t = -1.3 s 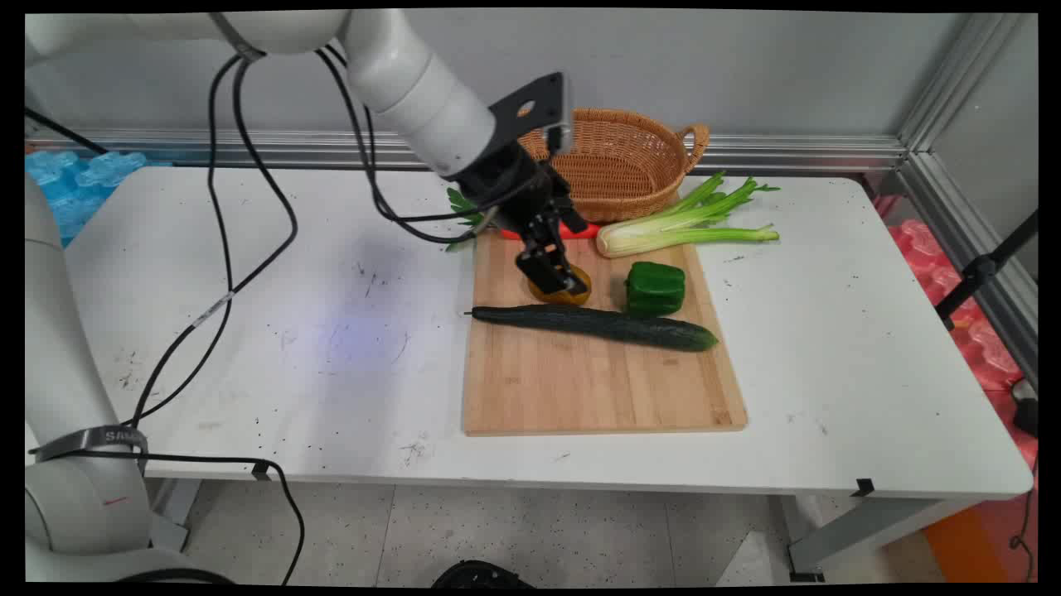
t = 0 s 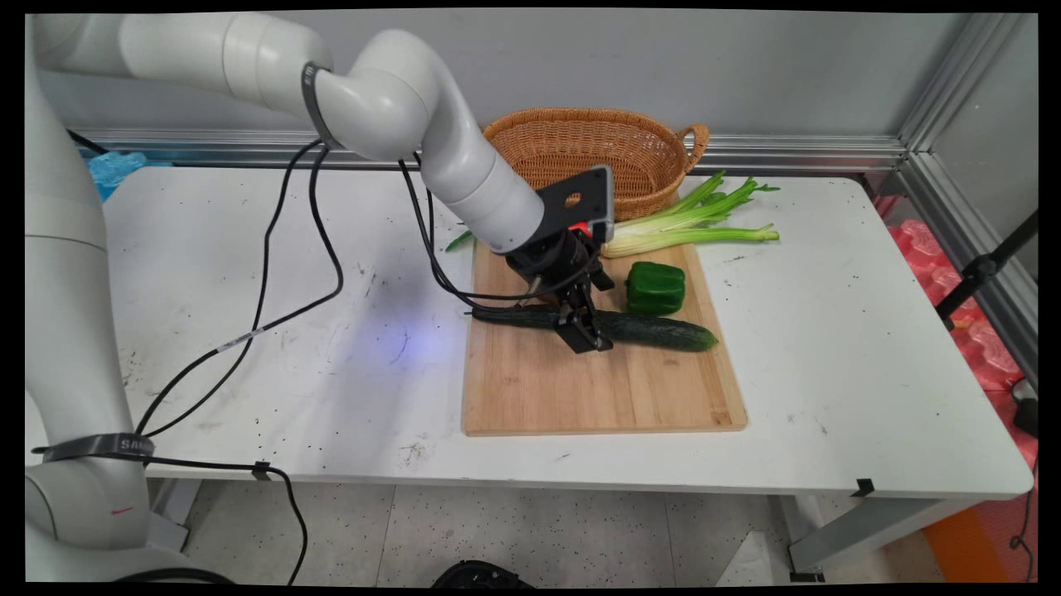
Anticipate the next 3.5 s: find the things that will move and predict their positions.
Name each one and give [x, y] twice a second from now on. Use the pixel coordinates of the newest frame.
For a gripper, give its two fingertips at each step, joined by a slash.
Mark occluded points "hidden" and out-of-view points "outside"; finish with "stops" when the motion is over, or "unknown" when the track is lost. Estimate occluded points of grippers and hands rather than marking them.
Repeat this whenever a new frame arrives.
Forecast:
dark green cucumber: [594, 326] [594, 326] [595, 331] [599, 328] [612, 273] [604, 198] [595, 133] [584, 106]
black robot gripper: [602, 346]/[608, 286] [603, 357]/[610, 301] [605, 349]/[608, 324] [607, 342]/[611, 318] [618, 286]/[622, 263] [613, 211]/[614, 190] [605, 147]/[605, 127] [594, 121]/[594, 101]

